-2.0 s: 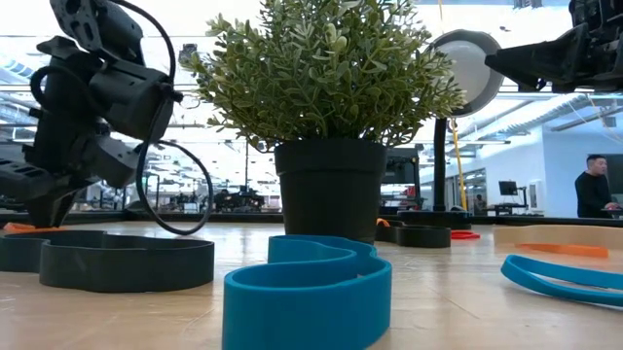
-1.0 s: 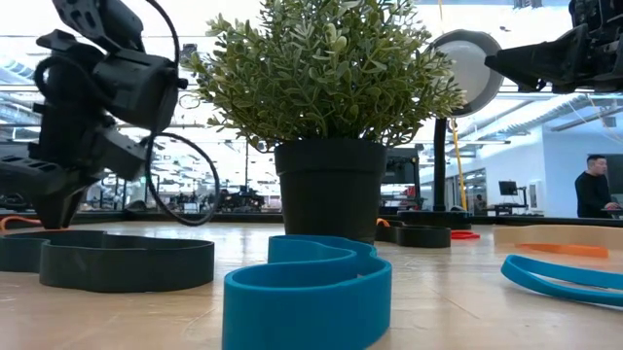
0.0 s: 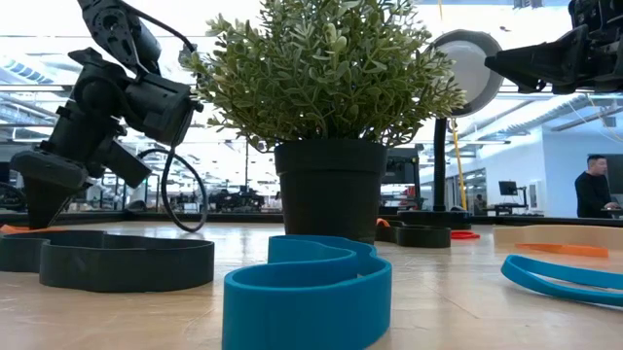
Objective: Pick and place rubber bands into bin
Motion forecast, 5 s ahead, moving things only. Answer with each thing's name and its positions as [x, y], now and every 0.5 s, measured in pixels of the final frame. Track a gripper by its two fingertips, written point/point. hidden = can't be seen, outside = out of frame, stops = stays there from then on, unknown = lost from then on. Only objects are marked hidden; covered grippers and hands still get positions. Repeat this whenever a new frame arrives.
orange rubber band: [31, 230] [29, 231] [19, 225] [22, 226] [27, 228] stops
robot's left gripper: [40, 232]/[34, 235] [47, 234]/[47, 234] [75, 203]/[75, 203] [106, 145]/[106, 145] [88, 160]/[95, 162] [89, 162]/[101, 166] [85, 162]/[118, 170] [48, 184]/[84, 195] [49, 189]/[64, 200] [57, 188]/[69, 199] [47, 193]/[59, 205]

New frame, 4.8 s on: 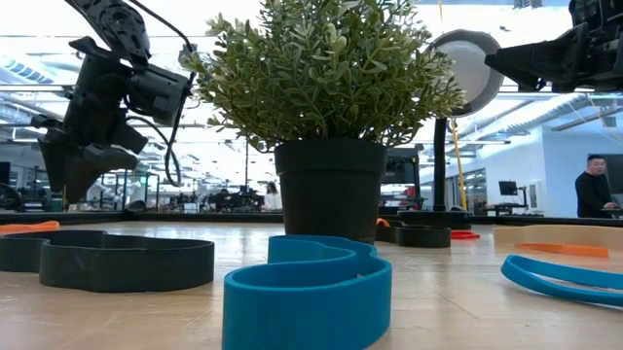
orange rubber band: [27, 228] [27, 229] [27, 229] [27, 229] [36, 224] [74, 194] [112, 165] [102, 116] [19, 36] hidden hidden
robot's left gripper: [51, 189]/[66, 200] [40, 200]/[43, 215] [53, 218]/[47, 232] [51, 226]/[48, 232] [54, 227]/[54, 228] [75, 213]/[75, 213] [101, 168]/[101, 168] [144, 108]/[144, 108] [51, 30]/[51, 30] outside outside

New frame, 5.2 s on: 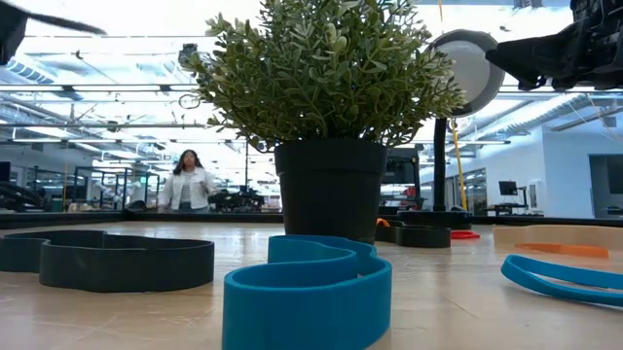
plant in black pot: [327, 115] [327, 115] [327, 115] [327, 115] [327, 115] [327, 115] [332, 115] [350, 118] [356, 119] stops
robot's left gripper: outside outside outside outside [3, 65]/outside [87, 116]/[64, 100] [49, 177]/[15, 164] [36, 226]/[1, 223] [24, 241]/outside [43, 239]/[12, 240] [35, 240]/[7, 241]

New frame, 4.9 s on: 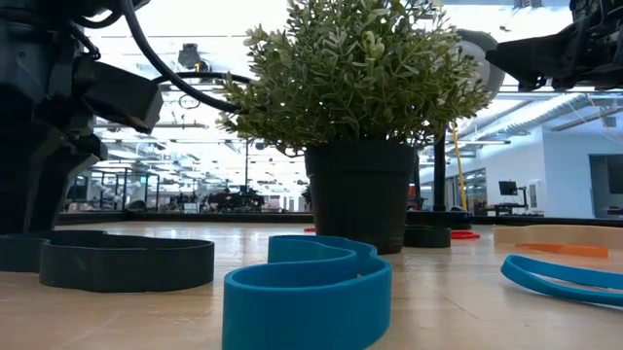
robot's left gripper: [41, 239]/[13, 240] [30, 255]/outside [19, 260]/[16, 261] [43, 199]/[43, 199] [78, 74]/[77, 73] outside outside outside outside outside outside

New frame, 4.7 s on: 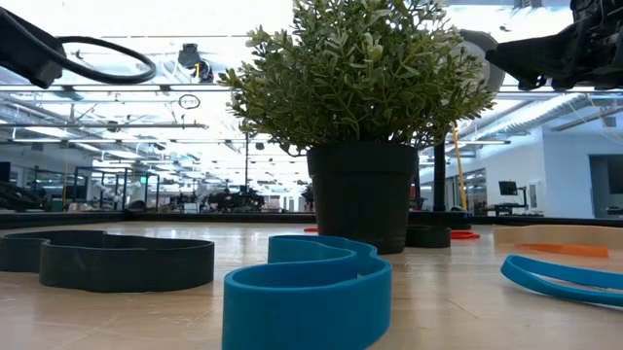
wide black rubber band: [105, 261] [105, 261] [105, 261] [105, 261] [105, 261] [105, 261] [105, 261] [105, 261] [106, 260] [108, 260] [90, 228]
robot's left gripper: outside outside outside outside [93, 90]/[86, 65] [111, 156]/[100, 136] [78, 238]/[66, 232] [80, 244]/[68, 240] [79, 244]/[72, 240] [73, 244]/[66, 242] [63, 241]/[62, 241]

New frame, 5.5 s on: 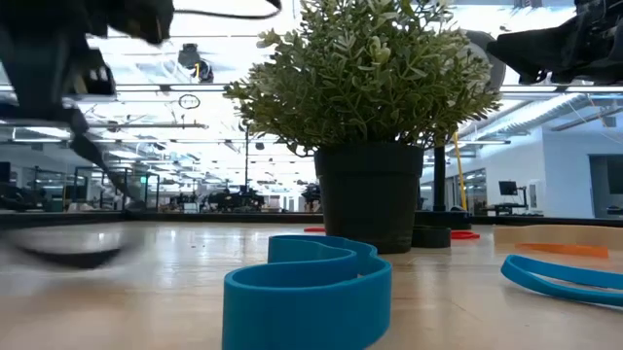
robot's left gripper: [43, 122]/[43, 122] outside outside outside outside outside outside outside outside outside outside
robot's right gripper: [491, 47]/[482, 53] [491, 49]/[482, 55] [491, 52]/[481, 62] [491, 55]/[481, 67] [490, 65]/[481, 78] [490, 65]/[481, 74] [488, 74]/[480, 81] [487, 82]/[479, 88] [487, 81]/[479, 90] stops

